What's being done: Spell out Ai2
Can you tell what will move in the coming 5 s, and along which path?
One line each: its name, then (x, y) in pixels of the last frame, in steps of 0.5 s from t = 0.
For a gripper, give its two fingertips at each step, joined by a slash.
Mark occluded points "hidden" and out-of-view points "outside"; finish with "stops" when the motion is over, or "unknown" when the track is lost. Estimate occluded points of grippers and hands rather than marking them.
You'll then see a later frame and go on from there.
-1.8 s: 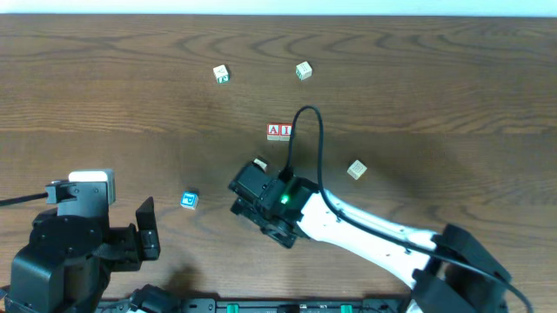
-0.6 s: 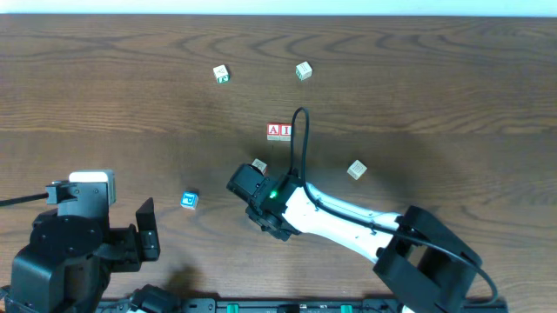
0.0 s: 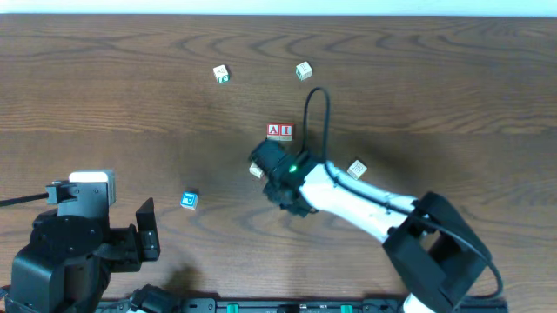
left gripper: (59, 198)/(151, 197) (59, 197)/(152, 196) (66, 186)/(158, 185) (84, 162)/(170, 161) stops
right gripper: (272, 188)/(285, 177) (291, 141)/(305, 136) (305, 125)/(320, 125) (300, 134)/(314, 134) (297, 133)/(311, 133) (296, 132)/(310, 132) (295, 132)/(309, 132) (295, 132)/(310, 132) (297, 129)/(312, 129) (301, 123)/(317, 123) (308, 128)/(317, 128)

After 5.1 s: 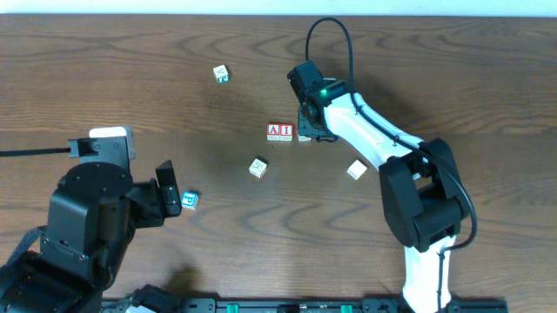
left gripper: (84, 161)/(170, 160) (90, 157)/(173, 157) (90, 157)/(173, 157) (90, 157)/(173, 157) (90, 157)/(173, 157) (62, 166)/(149, 185) (46, 171)/(135, 201) outside (115, 210)/(173, 219) (152, 171)/(203, 173) (152, 179)/(200, 175)
right gripper: (311, 130)/(316, 130) (309, 130)/(314, 130) (305, 130)/(312, 130) (308, 127)/(314, 127) (318, 116)/(324, 116) (385, 130)/(431, 121) (444, 177)/(514, 169) (449, 237)/(511, 233) (392, 221)/(442, 210) (353, 195)/(401, 181) (350, 190)/(395, 180)

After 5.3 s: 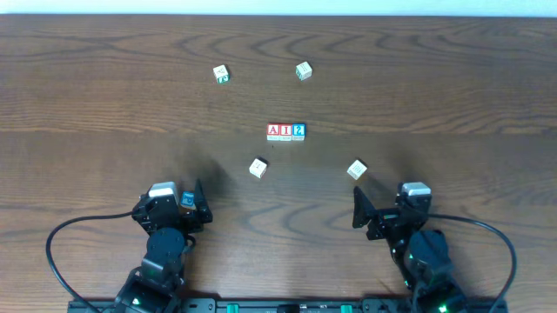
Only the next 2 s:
left gripper: (151, 186)/(198, 179) (143, 183)/(189, 174) (133, 182)/(179, 171) (123, 184)/(169, 170) (113, 186)/(158, 169)
right gripper: (356, 186)/(401, 183) (373, 178)/(419, 179) (386, 173)/(432, 177) (392, 172)/(439, 177) (399, 170)/(445, 177)

